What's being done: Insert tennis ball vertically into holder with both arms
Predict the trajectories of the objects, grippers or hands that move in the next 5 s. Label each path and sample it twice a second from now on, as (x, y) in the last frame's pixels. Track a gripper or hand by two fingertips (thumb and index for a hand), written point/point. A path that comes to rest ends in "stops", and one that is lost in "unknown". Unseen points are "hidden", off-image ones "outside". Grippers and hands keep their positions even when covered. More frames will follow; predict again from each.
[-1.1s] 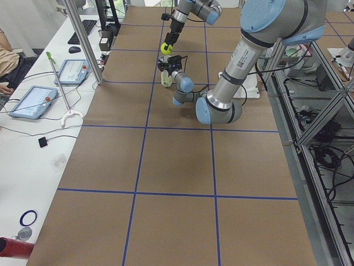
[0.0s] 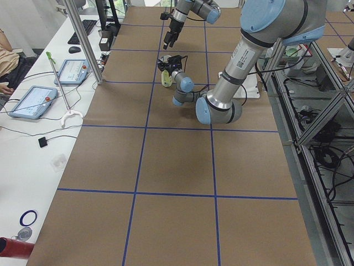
robot's left gripper: (159, 60)/(169, 57) (159, 60)/(170, 57) (159, 56)/(170, 53) (157, 53)/(168, 50) (149, 52)/(160, 50) (132, 57)/(144, 55) (107, 71)/(122, 69) (79, 82)/(98, 79) (66, 99)/(88, 97) (66, 137)/(88, 133) (82, 162)/(100, 151)
robot's right gripper: (165, 49)/(170, 47) (162, 46)/(168, 43) (153, 29)/(157, 25) (145, 14)/(148, 9) (144, 1)/outside outside outside outside stops

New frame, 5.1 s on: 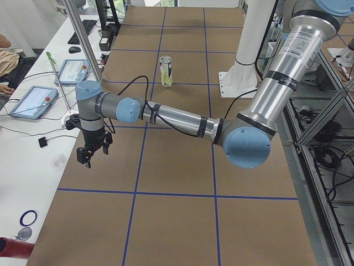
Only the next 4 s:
human hand on the left: (8, 83)/(14, 90) (8, 83)/(14, 90) (8, 83)/(14, 90) (18, 75)/(24, 82) (28, 66)/(33, 73) (38, 58)/(42, 65) (41, 54)/(46, 63) (44, 51)/(50, 62) (46, 48)/(53, 61)
robot's left gripper: (89, 166)/(105, 154) (121, 190)/(131, 173) (142, 196)/(149, 177) (152, 197)/(157, 177) (152, 201)/(157, 181) stops

